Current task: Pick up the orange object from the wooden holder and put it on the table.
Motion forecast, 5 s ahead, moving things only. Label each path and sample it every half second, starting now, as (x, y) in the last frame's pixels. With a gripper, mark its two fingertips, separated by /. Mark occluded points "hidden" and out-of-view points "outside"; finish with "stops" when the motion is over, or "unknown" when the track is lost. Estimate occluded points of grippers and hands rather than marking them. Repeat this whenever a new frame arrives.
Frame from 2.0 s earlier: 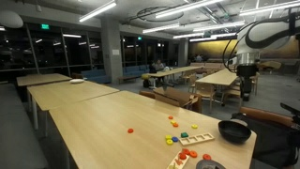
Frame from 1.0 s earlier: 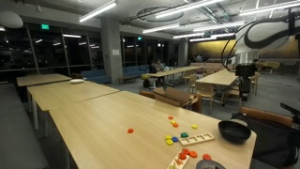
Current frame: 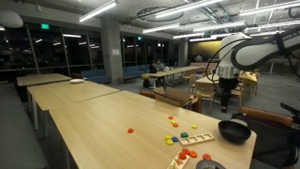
gripper: (226, 105)/(225, 112) (207, 122)/(203, 131) (186, 144)/(179, 154) (174, 146)/(166, 156) (175, 143)/(165, 152) (184, 143)/(173, 152) (190, 147)/(175, 153) (197, 155)/(180, 159) (195, 156)/(177, 157) stops

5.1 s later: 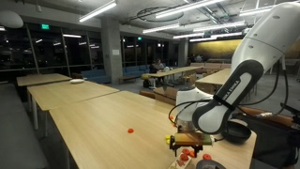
orange ring: (184, 157) (184, 157) (185, 157) (181, 152) (175, 144) (171, 138) (176, 144) (174, 145) (162, 148) (158, 161) (155, 166)
wooden number peg holder: (178, 165) (178, 165) (179, 165) (176, 163) (171, 159) (170, 156) (176, 165) stops
gripper: (194, 156)/(176, 156) (192, 157)/(179, 157) (189, 157)/(181, 157) (185, 153)/(177, 153) (178, 143)/(171, 143) (173, 137)/(166, 137) (180, 144)/(173, 146) (177, 143)/(170, 145) (165, 146)/(158, 149) (160, 159)/(154, 164) (157, 164)/(151, 167)

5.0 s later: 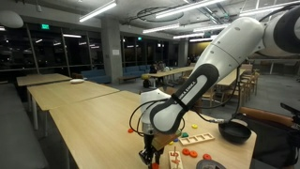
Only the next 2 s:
gripper: (157, 164)/(151, 167) (160, 158)/(148, 167) (163, 130)/(153, 141) (174, 105)/(169, 113) (187, 101)/(186, 107)

